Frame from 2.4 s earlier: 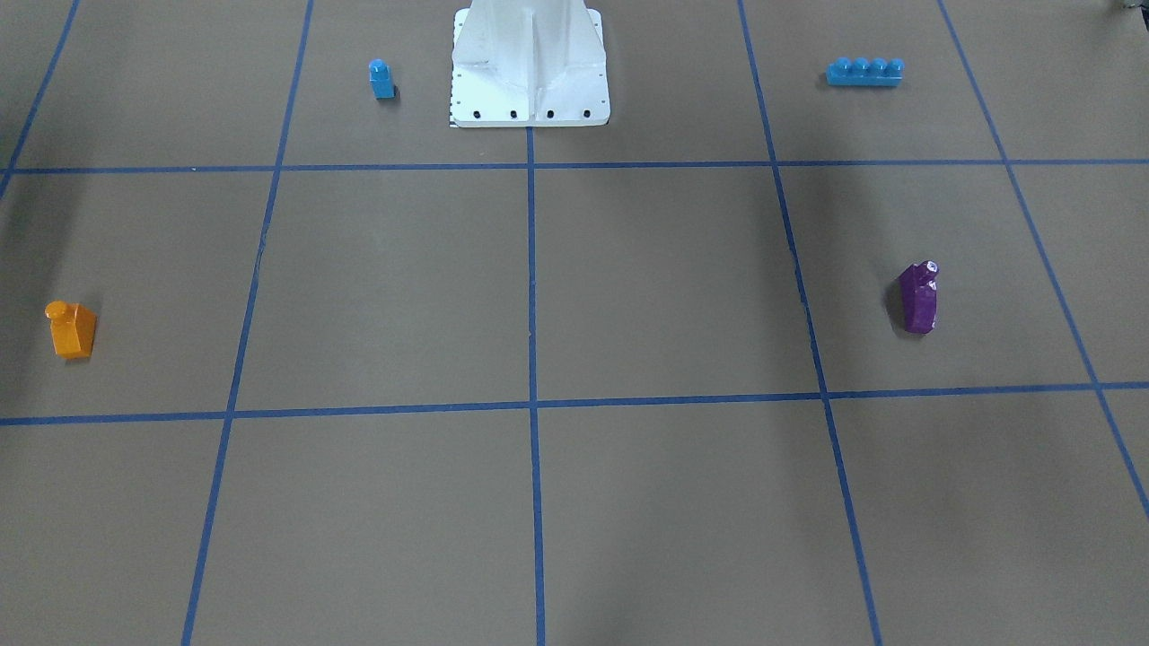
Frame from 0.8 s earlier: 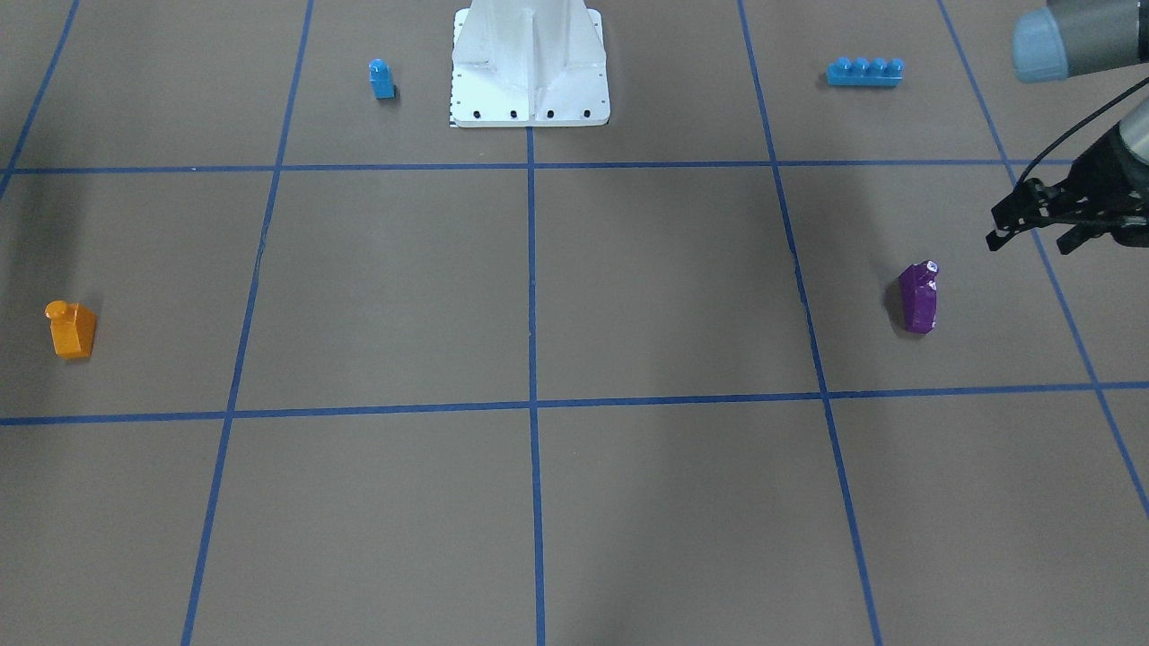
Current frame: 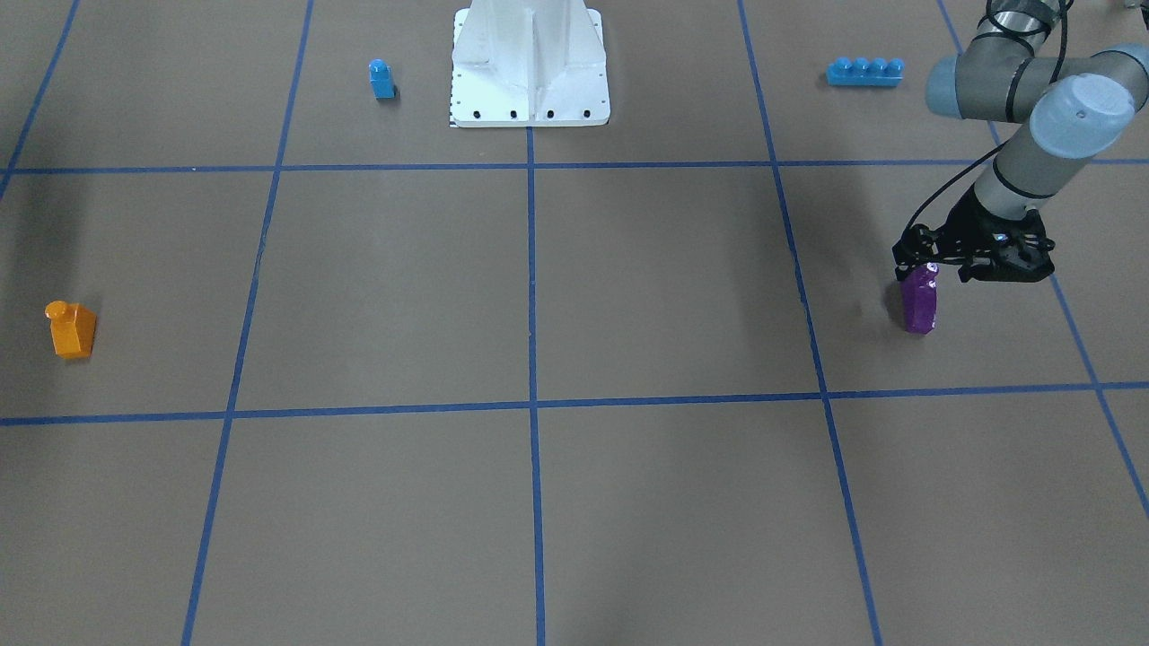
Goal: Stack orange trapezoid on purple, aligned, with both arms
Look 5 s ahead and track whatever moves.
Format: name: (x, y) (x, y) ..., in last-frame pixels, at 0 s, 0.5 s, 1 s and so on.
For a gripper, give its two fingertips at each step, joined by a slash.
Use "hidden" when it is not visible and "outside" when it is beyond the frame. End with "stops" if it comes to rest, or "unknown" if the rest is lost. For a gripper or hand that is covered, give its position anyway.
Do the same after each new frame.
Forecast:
purple trapezoid block: (919, 298) (919, 298) (911, 292) (875, 293) (735, 322) (615, 347) (561, 355) (535, 358) stops
robot's left gripper: (957, 279)/(899, 277) (943, 279)/(894, 277) (925, 278)/(903, 277) (900, 270)/(878, 266) (777, 294)/(754, 288) (617, 335)/(594, 327) (566, 344)/(544, 333) (553, 338)/(532, 327) (546, 338)/(526, 326) (560, 349)/(505, 319) (566, 342)/(502, 309)

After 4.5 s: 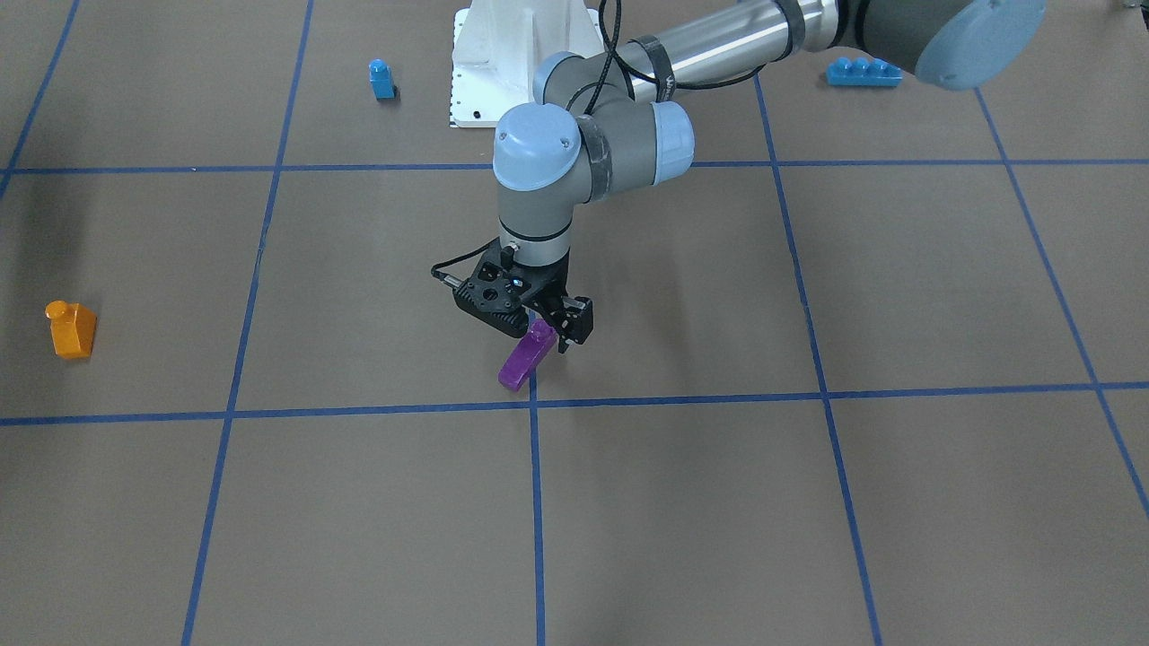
orange trapezoid block: (72, 330) (72, 330) (72, 330) (72, 330) (73, 331) (99, 336) (197, 351) (294, 366) (458, 339) (498, 334) (520, 332)
robot's left gripper: (560, 348)/(506, 318) (565, 343)/(501, 311) (580, 318)/(511, 286) (591, 313)/(523, 281) (594, 310)/(526, 278) (598, 309)/(529, 277) (661, 319)/(587, 290) (857, 330)/(777, 302) (1098, 300)/(1013, 279) outside/(1093, 267) outside/(1105, 268)
robot's right gripper: outside outside (71, 306)/(4, 311) (105, 317)/(39, 322) (108, 324)/(57, 329) (103, 336)/(79, 338) (148, 365)/(123, 366) (333, 358)/(307, 354) (495, 339)/(470, 330) (538, 319)/(519, 305) (560, 339)/(543, 324)

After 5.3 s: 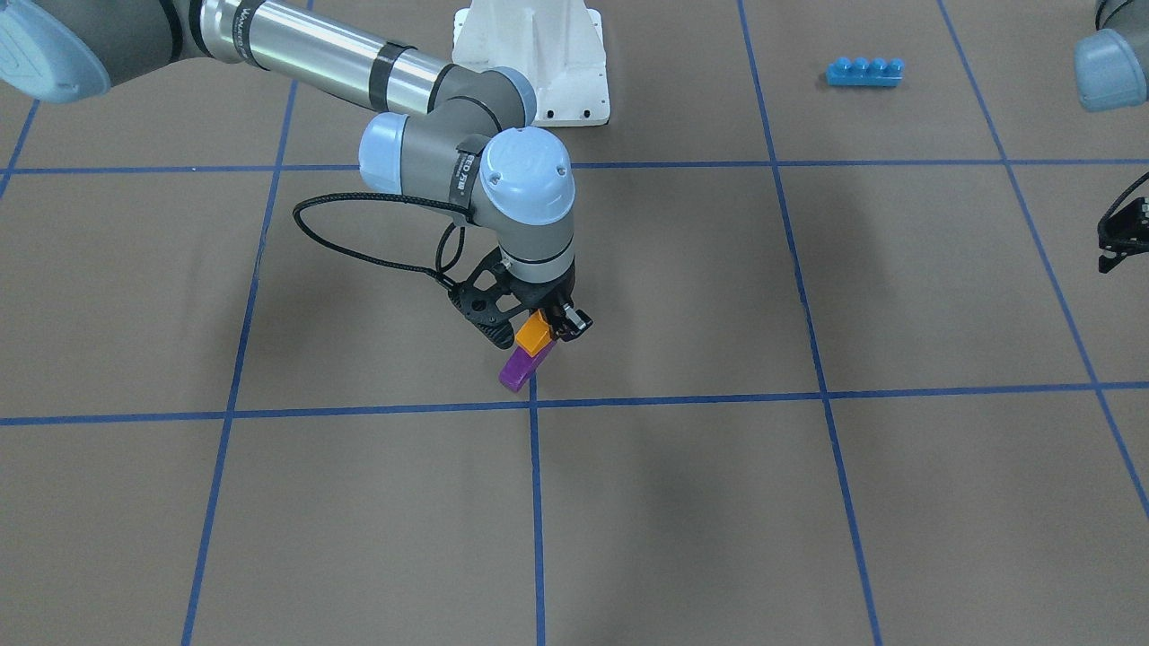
robot's right gripper: (563, 341)/(546, 325) (565, 338)/(548, 322) (554, 340)/(537, 324) (553, 337)/(536, 320) (554, 337)/(537, 321) (550, 338)/(534, 322) (551, 336)/(535, 321) (551, 335)/(534, 321) (550, 341)/(531, 326) (561, 354)/(508, 313) (422, 347)/(353, 315)

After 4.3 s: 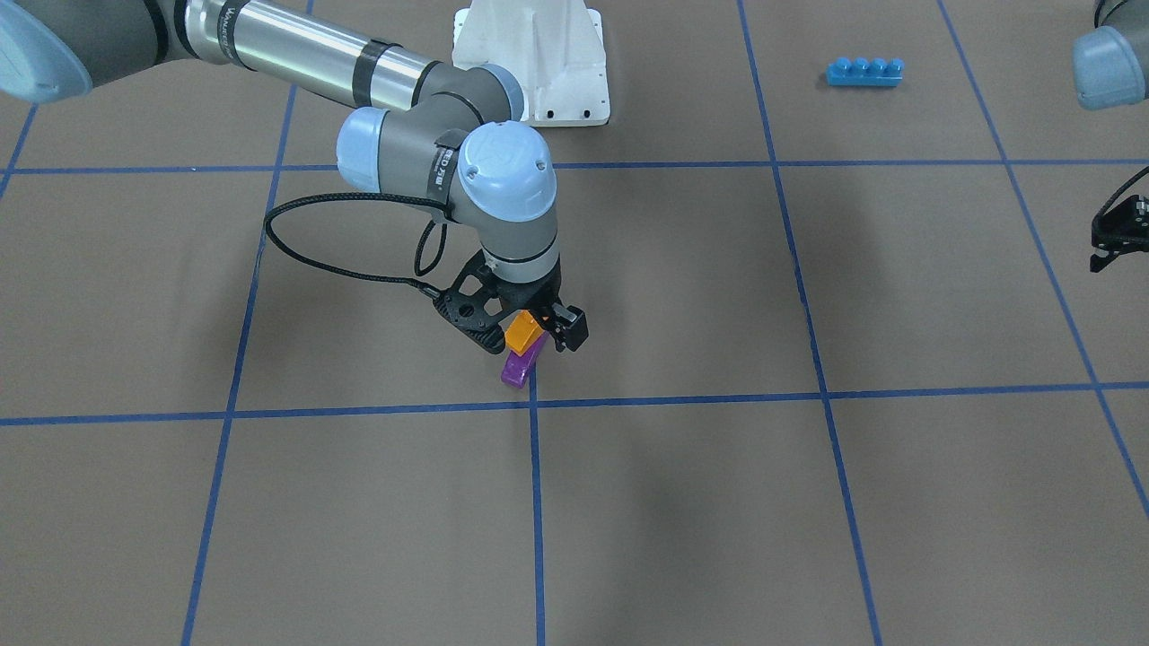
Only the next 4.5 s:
robot's left gripper: outside/(1097, 267) outside/(1091, 262) outside/(1091, 259) outside/(1093, 252) outside/(1107, 239) outside outside stops
robot's right gripper: (564, 352)/(517, 315) (496, 346)/(433, 309) (209, 357)/(129, 338) outside outside outside outside outside stops

